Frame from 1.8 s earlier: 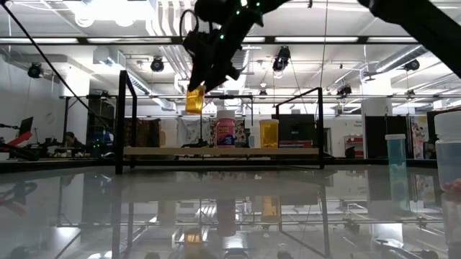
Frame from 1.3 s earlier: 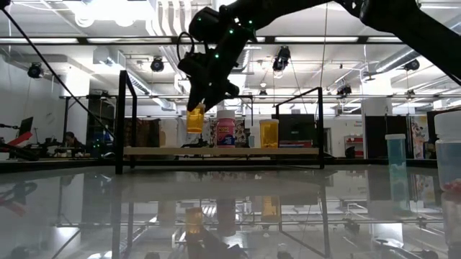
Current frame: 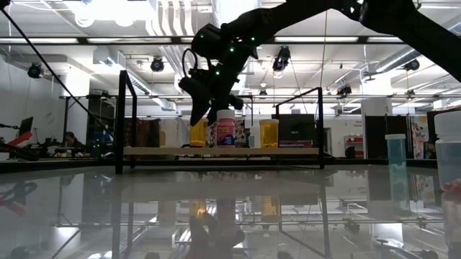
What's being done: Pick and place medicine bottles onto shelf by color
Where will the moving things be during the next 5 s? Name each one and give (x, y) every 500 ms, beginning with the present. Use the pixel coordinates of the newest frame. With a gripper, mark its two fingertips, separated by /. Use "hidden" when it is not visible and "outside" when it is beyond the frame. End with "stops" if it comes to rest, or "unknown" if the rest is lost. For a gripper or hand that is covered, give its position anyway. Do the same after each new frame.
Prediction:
robot's right gripper: (194, 123)/(204, 123) (194, 124)/(204, 124) (194, 124)/(204, 125) (194, 120)/(206, 122) (196, 105)/(199, 106) (197, 115)/(197, 115) (194, 119)/(194, 119) (195, 119)/(195, 119) (201, 95)/(201, 95) (230, 48)/(230, 48) (295, 26)/(295, 26)

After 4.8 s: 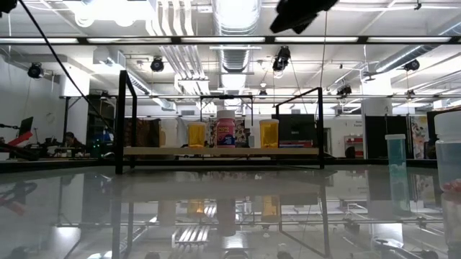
translucent bottle with red pills: (453, 153) (453, 153) (453, 153) (453, 153) (453, 153) (453, 153) (453, 153) (438, 148) (361, 127) (285, 106) (221, 93)
robot's left gripper: outside outside outside (375, 24)/outside (428, 80)/outside (436, 112)/outside (442, 127)/outside (450, 128)/outside (456, 127)/outside (334, 85)/(349, 82) (212, 91)/(224, 89)
robot's right gripper: (275, 32)/(275, 32) (318, 31)/(317, 31) (339, 10)/(339, 10) (341, 7)/(341, 7) (344, 20)/(344, 21) (344, 22)/(344, 22) (344, 23)/(344, 23) (344, 23)/(344, 23) (345, 24)/(344, 24) (346, 30)/(346, 30) (347, 36)/(347, 36)

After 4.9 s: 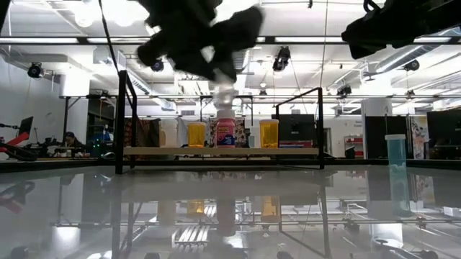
translucent bottle with red pills: (224, 89) (211, 109) (199, 129) (198, 130) stops
robot's left gripper: (223, 78)/(235, 77) (197, 111)/(209, 111) (194, 117)/(205, 117) (193, 119)/(205, 119) (191, 120)/(205, 121) (189, 117)/(210, 120) (192, 79)/(210, 77) (172, 110)/(177, 110) (173, 111)/(173, 111) stops
robot's right gripper: (346, 34)/(346, 34) (349, 44)/(348, 44) (348, 43)/(348, 43) (348, 43)/(348, 43) (348, 43)/(348, 44) (349, 46)/(349, 46) stops

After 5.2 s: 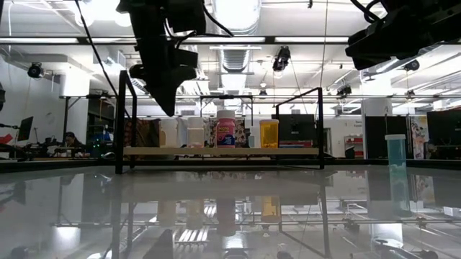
robot's left gripper: (171, 113)/(171, 113) (170, 116)/(170, 116) (170, 115)/(170, 115) (181, 100)/(182, 100) (171, 115)/(171, 115) (172, 120)/(172, 120) (182, 106)/(182, 106) (231, 20)/(231, 19) (222, 1)/(222, 1) outside outside
robot's right gripper: (350, 49)/(350, 49) (350, 50)/(350, 50) (351, 51)/(351, 51) (351, 52)/(351, 52) (351, 52)/(351, 52) (352, 53)/(352, 53) (352, 53)/(352, 53) (350, 45)/(350, 45) (366, 83)/(366, 84) (376, 112)/(385, 112) (388, 141)/(395, 137)

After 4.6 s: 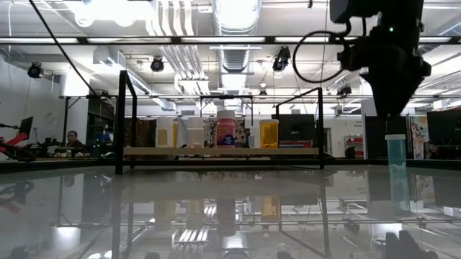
teal pill vial: (397, 157) (397, 157) (395, 157) (406, 135) (305, 70) (237, 86) (243, 121) (243, 131) (243, 135) stops
robot's left gripper: outside outside outside (183, 3)/(183, 3) (181, 8)/(181, 8) (174, 6)/(174, 6) outside outside stops
robot's right gripper: (380, 120)/(389, 119) (388, 144)/(394, 140) (389, 146)/(391, 144) (399, 123)/(400, 126) (307, 62)/(307, 69) (240, 79)/(240, 81) (242, 113)/(243, 113) (242, 126)/(243, 125) (241, 126)/(243, 125) (240, 123)/(244, 122) (239, 80)/(244, 86)

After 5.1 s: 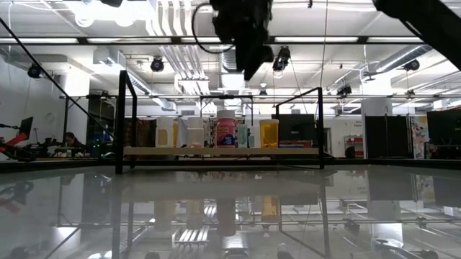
amber pill bottle: hidden hidden hidden hidden hidden hidden (449, 127) (354, 110) (286, 107) (274, 121) (264, 131)
robot's right gripper: (242, 74)/(246, 81) (282, 21)/(287, 38) (394, 52)/(410, 58) outside outside outside outside (349, 107)/(355, 112) (265, 96)/(270, 99) (258, 124)/(263, 123) (262, 125)/(267, 124)

